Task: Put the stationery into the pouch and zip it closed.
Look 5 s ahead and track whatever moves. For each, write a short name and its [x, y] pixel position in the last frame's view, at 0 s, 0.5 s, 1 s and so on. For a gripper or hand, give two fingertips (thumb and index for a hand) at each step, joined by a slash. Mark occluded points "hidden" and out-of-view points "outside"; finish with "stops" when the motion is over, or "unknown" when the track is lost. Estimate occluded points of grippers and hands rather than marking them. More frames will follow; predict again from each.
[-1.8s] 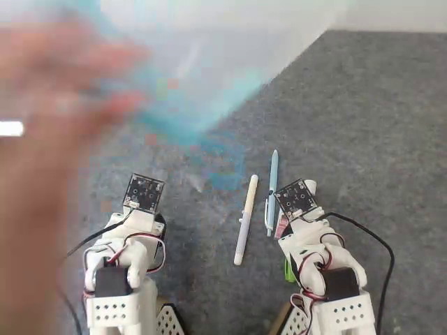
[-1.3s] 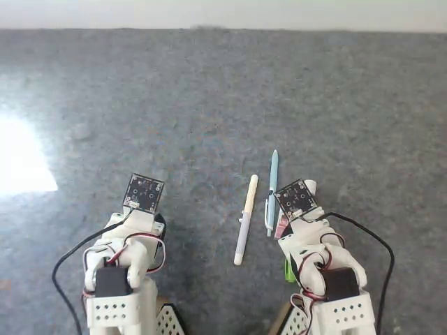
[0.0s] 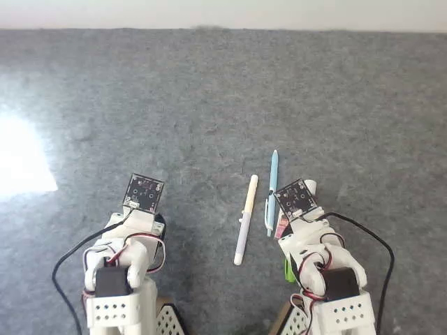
blue mesh zipper pouch: hidden hidden hidden hidden hidden [201, 144] [213, 119] stops
hand on the left: outside outside outside outside outside [177, 164]/[140, 146] [130, 174]/[108, 142] [34, 204]/[38, 172] outside outside outside

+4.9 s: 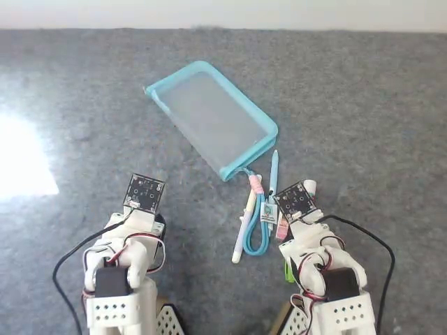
blue mesh zipper pouch: [213, 119] [213, 119] [213, 119] [213, 119] [213, 119] [213, 119] [213, 119] [213, 119] [210, 117] [205, 113] [203, 115]
left gripper: [146, 215]/[153, 216] [146, 215]/[153, 216] [146, 215]/[153, 216] [146, 215]/[153, 216] [146, 215]/[153, 216] [146, 215]/[153, 216] [146, 215]/[153, 216] [146, 215]/[153, 216] [146, 215]/[153, 216] [146, 215]/[153, 216] [133, 202]/[149, 203]
right gripper: [292, 229]/[298, 225] [297, 227]/[304, 223] [302, 224]/[309, 221] [279, 202]/[289, 195] [238, 173]/[253, 163] [243, 179]/[263, 165] [245, 185]/[267, 171] [250, 186]/[262, 178] [242, 176]/[251, 170] [231, 163]/[239, 157] [219, 151]/[227, 145]

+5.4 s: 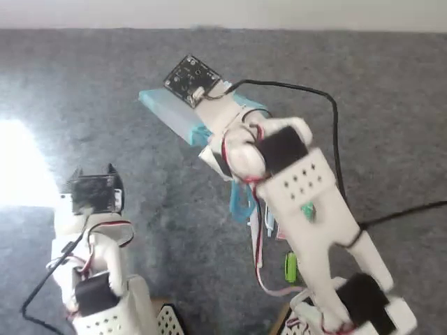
blue mesh zipper pouch: [203, 114] [201, 127] [200, 129] [199, 131] [202, 133] [207, 136] [208, 129] [220, 127] [210, 123] [194, 115] [184, 115]
left gripper: [80, 168]/[110, 164] [117, 143]/[173, 145] [123, 150]/[182, 154] [130, 158]/[191, 163] [133, 157]/[183, 161] [133, 151]/[163, 152] [137, 151]/[160, 153] [130, 153]/[140, 154] [139, 162]/[180, 170] [138, 162]/[189, 169] [129, 155]/[180, 157]
right gripper: [212, 141]/[219, 135] [205, 163]/[213, 156] [204, 161]/[212, 154] [202, 159]/[211, 152] [204, 161]/[212, 154] [207, 165]/[215, 158] [253, 156]/[261, 151] [278, 150]/[286, 145] [249, 133]/[257, 128] [221, 103]/[230, 98] [204, 89]/[213, 84]

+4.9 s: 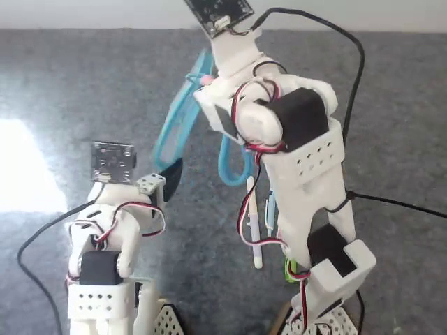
blue mesh zipper pouch: [186, 112] [176, 131] [176, 131] [166, 119] [168, 95] [173, 112] [187, 121] [194, 122] [193, 121] [200, 127] [195, 133]
left gripper: [129, 156]/[182, 158] [126, 154]/[173, 154] [124, 155]/[172, 156] [124, 151]/[177, 157] [84, 141]/[141, 138] [84, 135]/[143, 130] [92, 137]/[156, 134] [103, 141]/[165, 140] [100, 137]/[160, 134] [114, 140]/[166, 137] [138, 142]/[158, 143]
right gripper: [206, 87]/[214, 81] [198, 100]/[206, 94] [200, 99]/[209, 94] [205, 98]/[213, 92] [223, 96]/[232, 91] [226, 111]/[235, 106] [231, 123]/[240, 118] [234, 127]/[242, 121] [237, 130]/[245, 124] [246, 138]/[254, 132] [236, 150]/[248, 141]

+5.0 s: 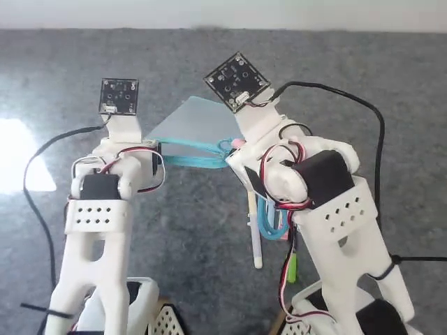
blue mesh zipper pouch: [195, 133] [164, 124] [160, 119] [161, 119] [161, 119] [161, 118] [161, 118] [164, 117] [202, 119] [203, 120] [197, 117]
green and white glue stick: hidden hidden hidden [307, 207] [306, 207] [305, 208] [307, 214] [307, 175] [239, 174] [221, 169] hidden
left gripper: [138, 142]/[158, 143] [124, 146]/[133, 144] [125, 148]/[132, 146] [126, 149]/[133, 146] [127, 149]/[133, 146] [128, 149]/[134, 146] [128, 149]/[134, 146] [131, 149]/[137, 146] [165, 151]/[172, 152] stops
right gripper: [236, 150]/[248, 141] [254, 181]/[274, 168] [282, 193]/[306, 183] [293, 200]/[318, 193] [294, 207]/[320, 202] [297, 208]/[316, 205] [299, 214]/[314, 210] [301, 180]/[315, 176] [237, 183]/[248, 174] [219, 177]/[231, 168] [211, 158]/[223, 149]

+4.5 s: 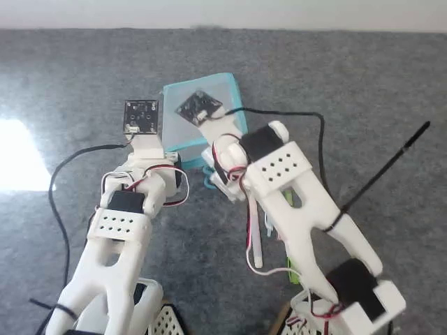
blue mesh zipper pouch: [203, 120] [197, 117] [192, 114] [190, 113] [181, 110] [184, 121] stops
green and black marker: [292, 237] [292, 237] [292, 237] [292, 237] [292, 237] [292, 237] [292, 237] [292, 237] [292, 237] [292, 239] [291, 227]
green and white glue stick: [221, 169] hidden hidden hidden hidden [175, 110] stops
left gripper: [166, 151]/[172, 152] [166, 150]/[173, 151] [166, 149]/[173, 149] [166, 150]/[173, 150] [164, 149]/[171, 149] [149, 147]/[156, 147] stops
right gripper: [219, 177]/[231, 168] [211, 158]/[223, 149] [203, 138]/[215, 131] [198, 134]/[217, 123] [184, 121]/[203, 109] [198, 109]/[219, 97] [259, 159]/[281, 150] [281, 211]/[303, 202] [281, 223]/[303, 214] [279, 223]/[295, 216] [285, 204]/[300, 199]

